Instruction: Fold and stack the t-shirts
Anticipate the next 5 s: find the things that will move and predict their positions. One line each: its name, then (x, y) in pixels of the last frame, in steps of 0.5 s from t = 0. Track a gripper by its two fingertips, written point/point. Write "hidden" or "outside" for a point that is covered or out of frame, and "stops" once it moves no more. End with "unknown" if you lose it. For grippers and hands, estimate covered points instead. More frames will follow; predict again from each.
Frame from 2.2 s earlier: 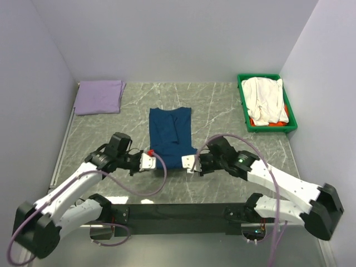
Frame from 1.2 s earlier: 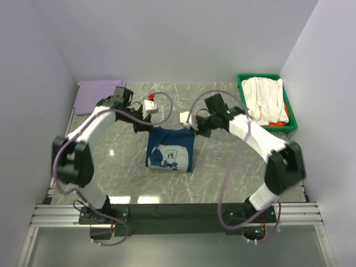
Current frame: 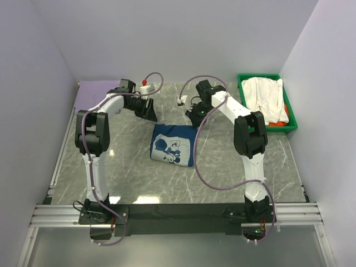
blue t-shirt with cartoon print: (173, 145) (173, 145) (173, 144) (172, 144) (172, 143) (173, 143) (174, 141) (175, 139) (177, 137) stops
robot's left gripper: (152, 119)/(157, 120) (157, 125)/(161, 127) (159, 126)/(159, 126) (158, 125)/(158, 125) (159, 124)/(159, 124) (159, 122)/(159, 122) (159, 119)/(159, 119) (155, 114)/(159, 115) (157, 121)/(161, 120) (162, 125)/(163, 125) (160, 123)/(160, 123)
robot's right gripper: (194, 127)/(194, 127) (193, 128)/(194, 126) (195, 133)/(195, 133) (195, 127)/(200, 123) (191, 130)/(195, 128) (194, 129)/(194, 129) (199, 132)/(199, 132) (199, 130)/(199, 130) (199, 122)/(200, 121) (192, 124)/(194, 122) (191, 147)/(194, 146)

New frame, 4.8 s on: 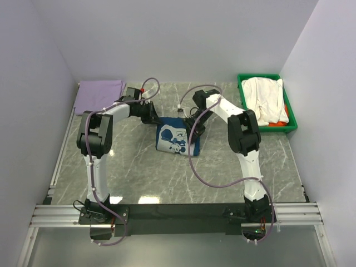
robot's left gripper: (162, 123)/(162, 123) (156, 123)/(156, 123) (156, 111)/(157, 110) (176, 138)/(176, 138) (165, 138)/(166, 138) (168, 145)/(169, 144) (163, 145)/(164, 144) (168, 110)/(170, 110) (157, 117)/(161, 114) (112, 93)/(121, 87) (96, 105)/(107, 96)
robot's right gripper: (189, 144)/(191, 143) (193, 144)/(196, 142) (190, 132)/(193, 130) (189, 137)/(191, 137) (191, 139)/(194, 139) (188, 144)/(191, 144) (193, 139)/(195, 139) (186, 113)/(189, 113) (187, 111)/(191, 112) (166, 129)/(169, 124) (166, 153)/(167, 148)

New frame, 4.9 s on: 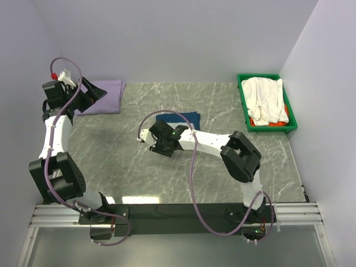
blue t-shirt with cartoon print: (179, 131) (179, 131) (180, 129) (179, 129) (179, 129) (179, 129) (165, 116) (133, 95) (123, 89) (120, 86) (117, 85)
robot's left gripper: (95, 102)/(106, 92) (101, 119)/(111, 108) (133, 135)/(140, 124) (154, 135)/(160, 123) (163, 127)/(167, 119) (166, 119)/(168, 114) (157, 101)/(157, 101) (129, 78)/(129, 78) (122, 72)/(123, 72) (118, 70)/(119, 70) (115, 68)/(115, 68)
robot's right gripper: (166, 153)/(167, 148) (165, 149)/(165, 149) (167, 135)/(167, 135) (165, 136)/(165, 136) (164, 136)/(164, 136) (163, 134)/(163, 134) (166, 122)/(177, 115) (180, 122)/(192, 115) stops

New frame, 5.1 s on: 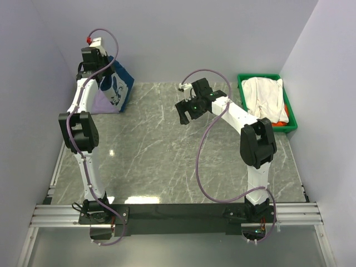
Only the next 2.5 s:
blue t-shirt with cartoon print: (116, 85) (108, 90) (104, 94) (102, 96) stops
robot's left gripper: (114, 68)/(114, 68) (101, 71)/(101, 70) (99, 81)/(99, 81) (86, 81)/(93, 81) (87, 82)/(92, 82) (85, 104)/(91, 102)
robot's right gripper: (181, 123)/(192, 116) (180, 125)/(192, 117) (181, 127)/(192, 120) (182, 129)/(193, 121) (186, 127)/(198, 120) (194, 127)/(206, 121)

